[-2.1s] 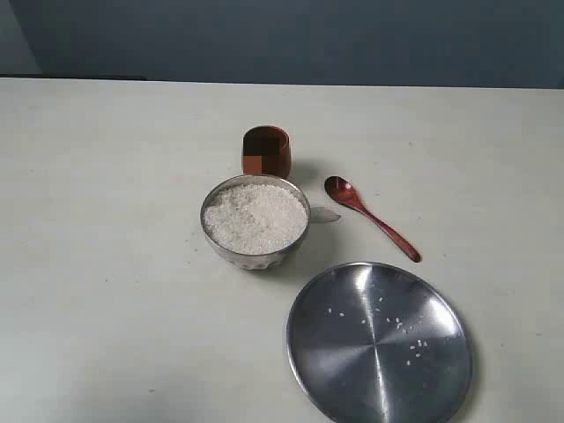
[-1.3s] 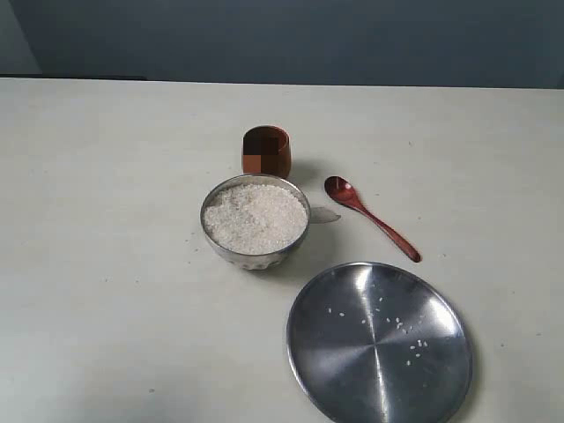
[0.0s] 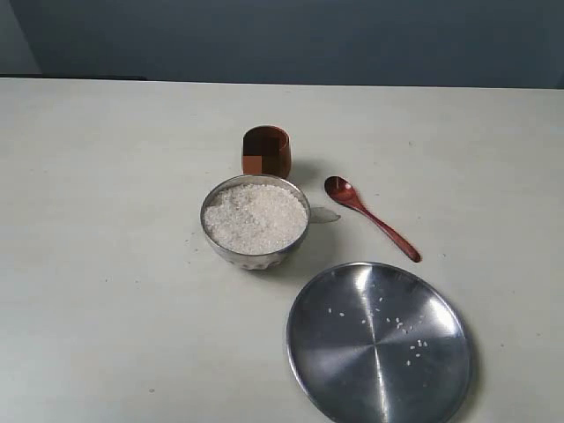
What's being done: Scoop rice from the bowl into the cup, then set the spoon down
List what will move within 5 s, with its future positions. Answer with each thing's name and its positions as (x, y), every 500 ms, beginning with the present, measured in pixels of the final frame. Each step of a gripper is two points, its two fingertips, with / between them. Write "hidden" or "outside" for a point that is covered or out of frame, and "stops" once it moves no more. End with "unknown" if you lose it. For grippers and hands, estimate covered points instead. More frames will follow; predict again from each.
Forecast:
robot's left gripper: outside outside outside outside (6, 202)/(7, 202) (36, 206)/(37, 206) (32, 198)/(32, 198) (32, 201)/(33, 202) stops
robot's right gripper: outside outside outside outside (548, 168)/(548, 168) (440, 196)/(441, 196) (395, 226)/(411, 218) (381, 245)/(404, 231) (380, 224)/(405, 212) (388, 224)/(414, 212) (388, 232)/(420, 220)

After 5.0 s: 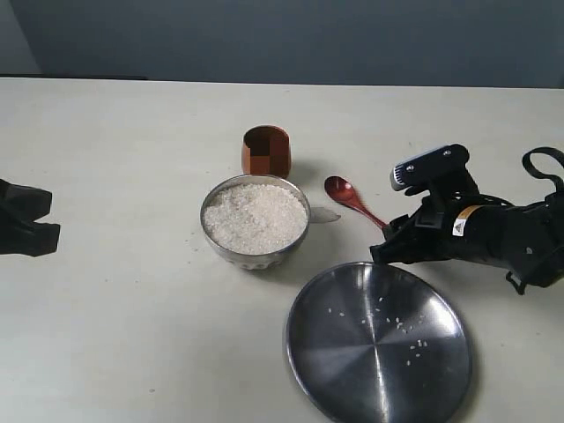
red wooden spoon: (368, 215) (368, 215) (365, 203) (359, 182) (353, 161) hidden hidden hidden hidden hidden hidden
robot's right gripper: (388, 232)/(420, 220) (388, 247)/(420, 234) (394, 247)/(411, 240) (401, 228)/(413, 223) (401, 190)/(410, 177) (357, 185)/(359, 169) (366, 167)/(368, 151) (329, 195)/(330, 178) (335, 218)/(334, 202) (330, 227)/(330, 211) (322, 231)/(324, 214)

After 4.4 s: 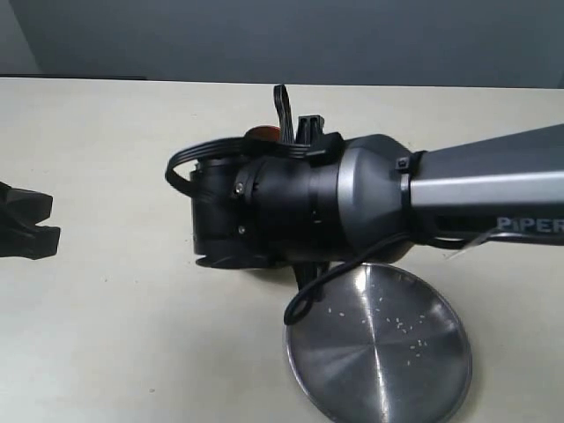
red wooden spoon: hidden hidden hidden hidden hidden hidden hidden (303, 129) (304, 132) (307, 139) (311, 143)
robot's left gripper: (34, 209)/(35, 209) (34, 209)/(35, 209) (34, 211)/(35, 211) (35, 212)/(35, 212) (35, 212)/(35, 212) (36, 221)/(36, 221) (35, 220)/(36, 220) stops
robot's right gripper: (334, 221)/(334, 205) (325, 230)/(326, 214) (316, 238)/(320, 221) (319, 235)/(326, 220) (307, 237)/(316, 223) (285, 238)/(295, 225) (277, 238)/(289, 226) (314, 182)/(327, 173) (320, 152)/(331, 142) (315, 150)/(324, 140) (340, 162)/(348, 150)

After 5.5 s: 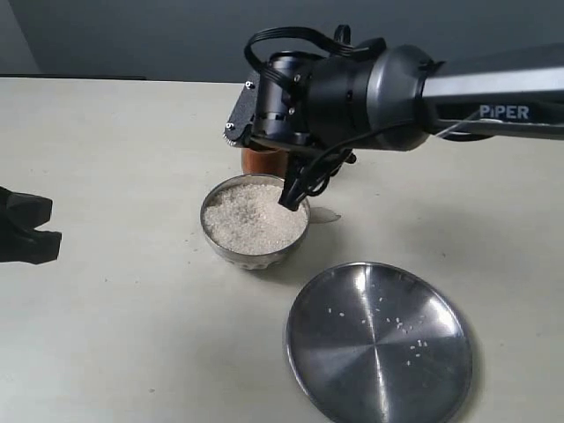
red wooden spoon: hidden hidden hidden hidden hidden hidden (375, 185) (384, 285) (385, 320) (379, 328) (377, 331)
robot's right gripper: (332, 159)/(339, 147) (343, 158)/(349, 144) (346, 151)/(349, 137) (337, 148)/(339, 133) (342, 140)/(343, 125) (350, 150)/(360, 139) (384, 209)/(399, 201) (399, 332)/(414, 324) (417, 381)/(431, 373) (407, 375)/(423, 366) (400, 359)/(427, 344)

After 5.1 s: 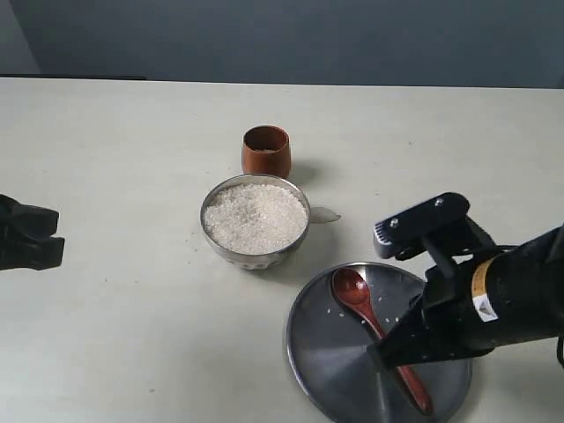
robot's left gripper: (42, 223)/(43, 223) (8, 223)/(9, 223) outside outside outside outside outside outside outside stops
robot's right gripper: (410, 333)/(415, 331) (477, 257)/(477, 257) outside outside stops

